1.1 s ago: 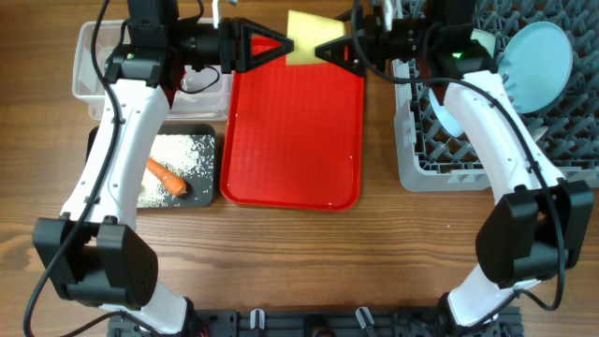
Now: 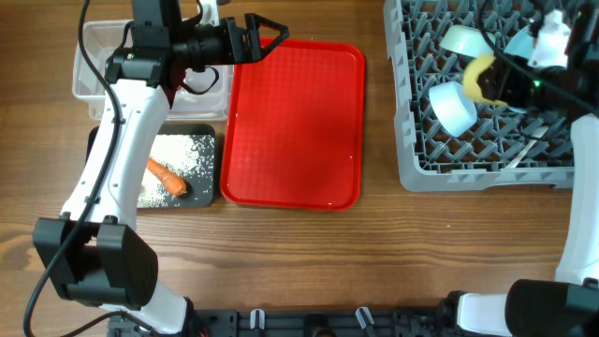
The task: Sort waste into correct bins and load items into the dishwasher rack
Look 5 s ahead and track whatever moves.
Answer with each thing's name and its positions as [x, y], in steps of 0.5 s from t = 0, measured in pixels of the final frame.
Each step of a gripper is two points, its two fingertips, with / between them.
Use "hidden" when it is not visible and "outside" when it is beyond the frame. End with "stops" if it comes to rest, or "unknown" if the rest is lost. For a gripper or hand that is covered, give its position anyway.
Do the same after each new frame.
yellow cup: [484, 80] [520, 134] [510, 146] stops
robot's left gripper: [257, 36]/[287, 33] [257, 36]/[287, 33] [257, 36]/[287, 33] [257, 36]/[287, 33] [257, 36]/[287, 33] [257, 36]/[286, 33] [257, 36]/[286, 32] [257, 36]/[286, 33] [257, 40]/[286, 36] [229, 37]/[269, 66] [162, 146]/[215, 162]
robot's right gripper: [485, 85]/[516, 96] [515, 119]/[546, 134] [501, 132]/[536, 150] [505, 106]/[555, 130] [524, 86]/[583, 112] [402, 146]/[451, 130] [392, 188]/[439, 168] stops

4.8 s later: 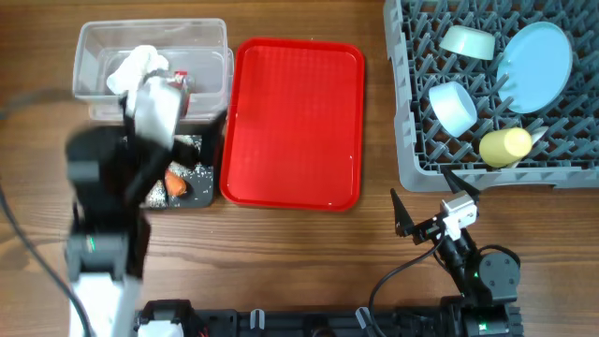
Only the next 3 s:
robot's left gripper: [169, 93]/[222, 117] [166, 167]/[216, 181] [160, 175]/[210, 182] stops

